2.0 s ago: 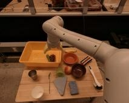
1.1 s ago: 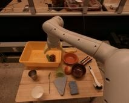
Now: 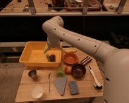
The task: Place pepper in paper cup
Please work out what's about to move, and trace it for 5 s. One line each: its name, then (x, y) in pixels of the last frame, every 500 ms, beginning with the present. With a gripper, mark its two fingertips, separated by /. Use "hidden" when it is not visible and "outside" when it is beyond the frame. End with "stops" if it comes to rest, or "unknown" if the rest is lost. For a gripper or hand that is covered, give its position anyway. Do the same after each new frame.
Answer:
robot's right gripper: (61, 52)/(46, 54) (57, 47)/(43, 50) (52, 43)/(39, 46) (51, 44)/(39, 46) (51, 47)/(39, 49) (50, 51)/(38, 54) (51, 53)/(39, 55) (52, 54)/(40, 56) (52, 54)/(40, 56) (52, 53)/(41, 57) (53, 53)/(43, 58)

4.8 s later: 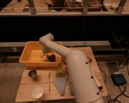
robot's right gripper: (52, 53)/(42, 58) (53, 53)/(44, 58) (53, 53)/(44, 58) (52, 52)/(43, 58) (51, 53)/(42, 58) (50, 53)/(41, 59) (49, 53)/(40, 59) (48, 54)/(40, 60) (48, 54)/(40, 60) (48, 55)/(41, 60) (47, 56)/(42, 60)

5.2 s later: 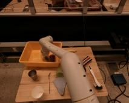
green chili pepper: (47, 59) (47, 59) (46, 59) (46, 56) (46, 53) (45, 49) (44, 45) (40, 47) (37, 56) (36, 62) (35, 62)
robot's right gripper: (47, 56)/(42, 60) (47, 56)/(42, 60) (45, 57)/(44, 58) (45, 58)/(44, 58) (44, 53)/(43, 54) (43, 47)/(42, 48) (41, 42)/(40, 43) (37, 44)/(36, 45) (34, 54)/(33, 54) (33, 60)/(32, 61) (33, 60)/(32, 61)

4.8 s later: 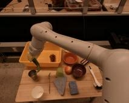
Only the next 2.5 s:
green chili pepper: (35, 62) (35, 63) (32, 69) (31, 74) (30, 79) (31, 81)
robot's right gripper: (33, 60)/(32, 61) (33, 60)/(32, 61) (29, 65)/(28, 66) (25, 70)/(24, 71) (24, 76)/(23, 77) (25, 78)/(24, 79)

